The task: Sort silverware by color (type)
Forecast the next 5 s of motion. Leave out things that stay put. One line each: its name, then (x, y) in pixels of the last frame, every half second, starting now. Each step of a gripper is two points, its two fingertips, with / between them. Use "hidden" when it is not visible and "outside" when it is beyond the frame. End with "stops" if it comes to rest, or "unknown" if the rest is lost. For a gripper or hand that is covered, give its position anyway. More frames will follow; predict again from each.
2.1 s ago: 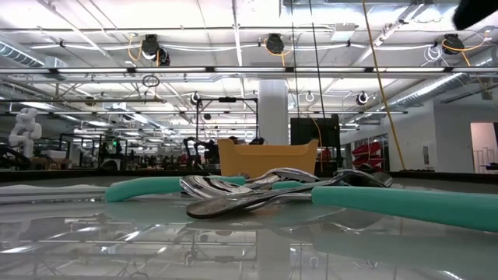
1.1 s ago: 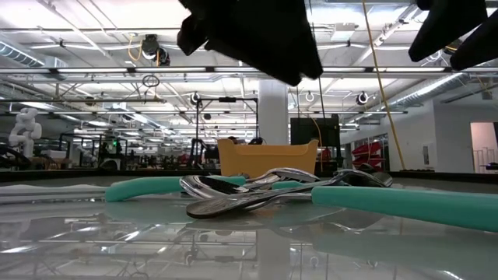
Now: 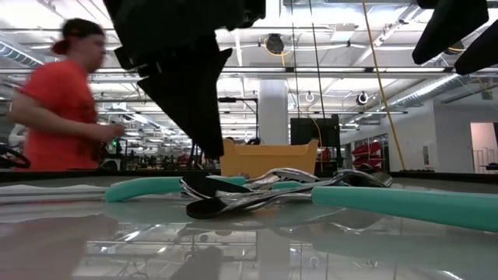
teal-handled spoon: (213, 184) (213, 184) (216, 185) (206, 186) (196, 187) (196, 187) (196, 187) (196, 187) (199, 188) (201, 188) (218, 126)
silver metal spoon: (290, 191) (290, 191) (290, 191) (292, 191) (293, 191) (293, 191) (293, 191) (293, 191) (293, 192) (293, 193) (303, 191)
robot's left gripper: (209, 147)/(219, 158) (214, 153)/(216, 168) (214, 164)/(216, 177) (201, 164)/(203, 176) (236, 117)/(246, 119) (238, 143)/(252, 150) (222, 164)/(233, 176) (229, 176)/(241, 190) (228, 182)/(235, 190) (222, 201)/(227, 208) (223, 205)/(225, 208)
robot's right gripper: (442, 96)/(408, 85) (444, 101)/(409, 89) (446, 111)/(413, 99) (461, 116)/(424, 104) stops

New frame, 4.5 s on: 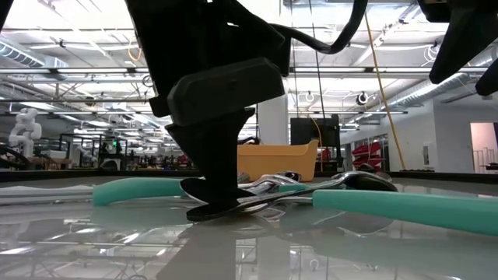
teal-handled spoon: (201, 188) (218, 126) (236, 63) (253, 1) hidden hidden hidden hidden hidden hidden hidden
silver metal spoon: (293, 193) (303, 191) (314, 189) (324, 187) stops
robot's left gripper: (222, 201)/(227, 208) (223, 205)/(225, 208) (253, 146)/(256, 147) (290, 4)/outside outside outside outside outside outside outside outside
robot's right gripper: (462, 116)/(425, 104) (463, 116)/(425, 104) (462, 116)/(424, 104) (423, 101)/(397, 89) (417, 84)/(392, 72) outside outside outside outside outside outside

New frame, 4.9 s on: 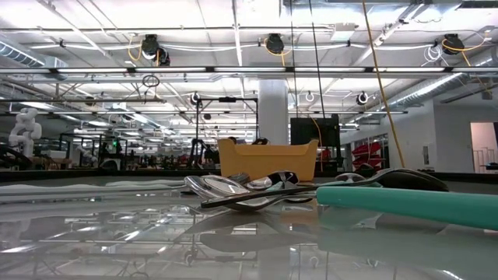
teal-handled spoon: hidden hidden hidden (350, 0) (368, 3) (366, 54) (365, 41) (364, 35) (359, 36) (359, 24) (358, 16)
robot's left gripper: outside outside outside outside outside outside outside outside (343, 46)/(362, 46) (346, 14)/(362, 17) (346, 14)/(362, 17)
robot's right gripper: outside outside outside outside outside (402, 41)/(402, 41) (406, 45)/(405, 45) (403, 54)/(403, 55) (401, 56)/(400, 56) (400, 46)/(400, 46) (402, 42)/(402, 42)

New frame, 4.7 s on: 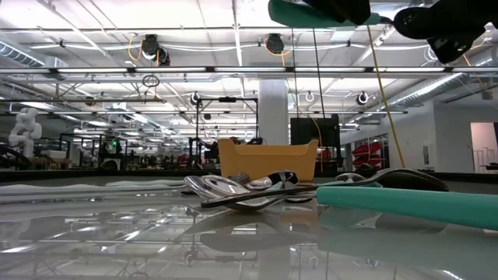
teal-handled spoon: (360, 18) (357, 14) (355, 11) (353, 7) (354, 5) (354, 3) (342, 3) (311, 7) (279, 10) (261, 12) hidden
robot's left gripper: (347, 16)/(364, 18) outside outside outside/(335, 10) outside/(323, 13) (300, 6)/(308, 21) (301, 9)/(307, 17) (270, 12)/(276, 17) (210, 32)/(215, 36) outside outside
robot's right gripper: (402, 45)/(402, 46) (399, 42)/(398, 42) (394, 44)/(394, 44) (399, 37)/(399, 38) (400, 34)/(400, 35) (400, 35)/(400, 35) (402, 34)/(401, 35) (408, 21)/(399, 36) (414, 5)/(402, 23) outside/(405, 19) outside/(415, 13)

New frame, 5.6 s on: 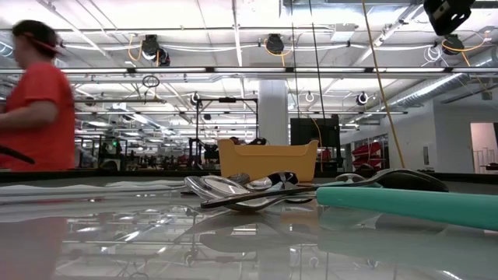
robot's left gripper: outside outside outside outside outside outside outside outside outside outside (174, 20)/(165, 19)
robot's right gripper: outside outside/(405, 4) outside/(405, 7) outside/(405, 7) outside/(405, 6) outside/(405, 7) outside/(405, 6) outside/(405, 6) outside/(405, 7) outside outside

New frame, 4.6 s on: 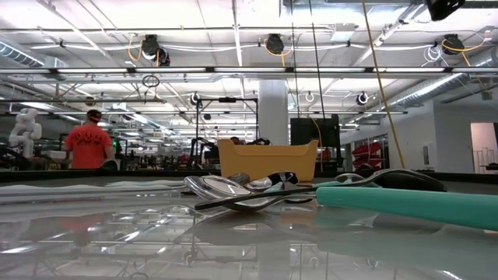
silver metal spoon: (321, 187) (321, 187) (321, 187) (321, 187) (321, 187) (321, 187) (321, 187) (321, 187) (321, 187) (321, 187) (300, 191)
robot's left gripper: outside (179, 28)/(171, 28) (209, 59)/(205, 59) (215, 115)/(213, 115) (252, 93)/(252, 92) (255, 106)/(254, 106) (197, 49)/(197, 47) (190, 61)/(189, 60) (190, 65)/(189, 63) (186, 72)/(186, 70) (179, 81)/(179, 79)
robot's right gripper: outside outside outside outside outside/(401, 4) (408, 9)/(396, 19) (412, 17)/(399, 28) (408, 53)/(396, 62) (399, 131)/(387, 135) (402, 175)/(384, 172) (391, 189)/(356, 180)

